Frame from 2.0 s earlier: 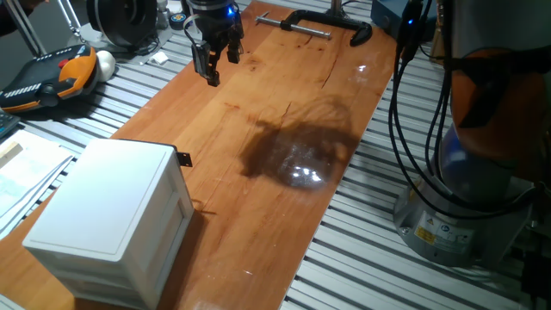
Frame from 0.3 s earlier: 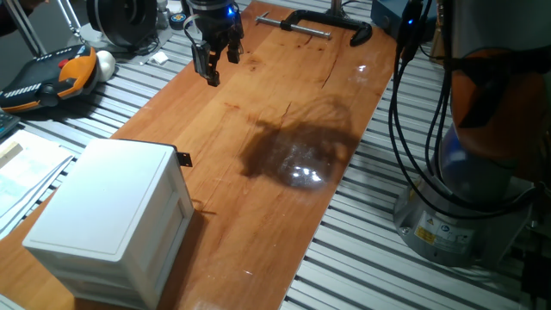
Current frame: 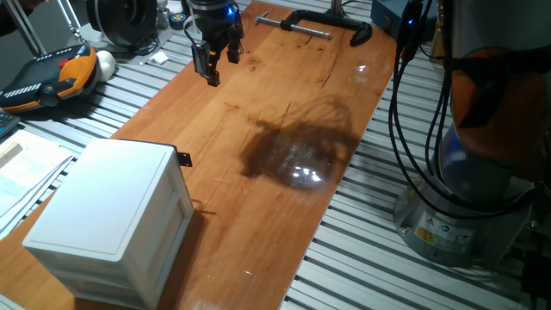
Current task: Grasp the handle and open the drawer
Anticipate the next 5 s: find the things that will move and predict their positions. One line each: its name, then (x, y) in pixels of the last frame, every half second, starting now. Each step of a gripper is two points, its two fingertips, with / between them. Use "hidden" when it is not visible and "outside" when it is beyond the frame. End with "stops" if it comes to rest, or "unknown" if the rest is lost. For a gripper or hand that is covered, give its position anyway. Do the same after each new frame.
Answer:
gripper: (213, 84)/(234, 62) (213, 84)/(234, 62) (213, 84)/(234, 62) (213, 84)/(234, 62) (213, 84)/(234, 62) (217, 83)/(232, 69) (222, 80)/(226, 76) (223, 79)/(223, 79) (215, 90)/(215, 90) (210, 95)/(210, 95) (210, 103)/(210, 103)

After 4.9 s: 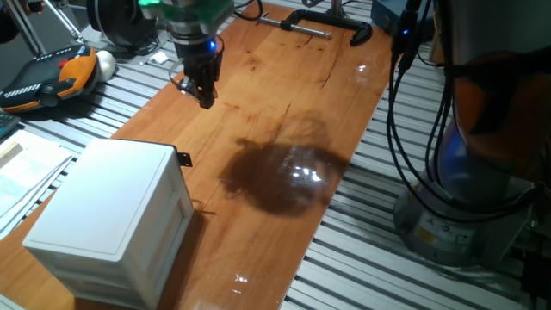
gripper: (208, 104)/(208, 104) (202, 107)/(202, 107) (197, 110)/(197, 110) (195, 112)/(195, 112) (193, 113)/(193, 113) (193, 114)/(193, 113) (193, 114)/(193, 113) (193, 113)/(193, 113) (191, 114)/(191, 114) (177, 114)/(177, 114) (166, 121)/(166, 121)

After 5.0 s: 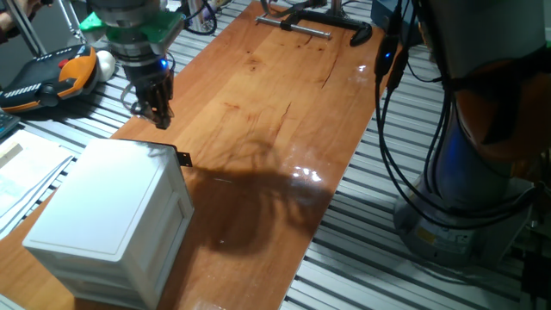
gripper: (163, 124)/(163, 124) (159, 129)/(159, 129) (153, 130)/(154, 130) (149, 133)/(149, 133) (147, 135)/(147, 135) stops

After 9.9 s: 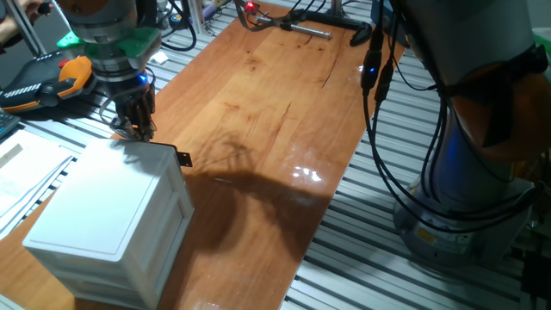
translucent white plastic drawer with black handle: (110, 208) (110, 208) (110, 208) (111, 207) (111, 205) (112, 202) (113, 200) (113, 198) (114, 195) (116, 191) (117, 189)
gripper: (143, 141)/(146, 137) (143, 143)/(146, 138) (143, 143)/(146, 139) (144, 142)/(145, 140) (144, 140)/(145, 139) (144, 138)/(145, 137) (144, 137)/(145, 136) (144, 135)/(145, 134) (144, 132)/(145, 131) (145, 129)/(146, 129) (147, 126)/(147, 125)

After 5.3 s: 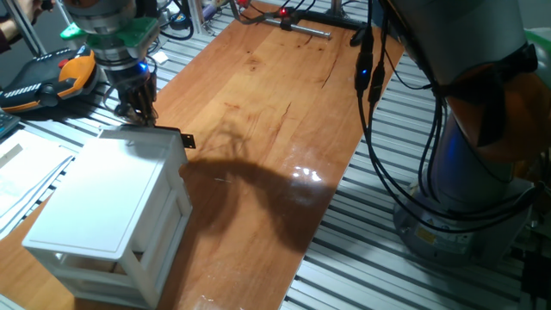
translucent white plastic drawer with black handle: (118, 187) (119, 184) (120, 182) (121, 180) (122, 178) stops
gripper: (148, 125)/(148, 125) (149, 123)/(149, 122) (149, 122)/(149, 121) (149, 120)/(150, 120) (150, 118)/(150, 117) (150, 116)/(151, 115) (151, 113)/(151, 112) (151, 113)/(151, 113) (149, 116)/(152, 112) stops

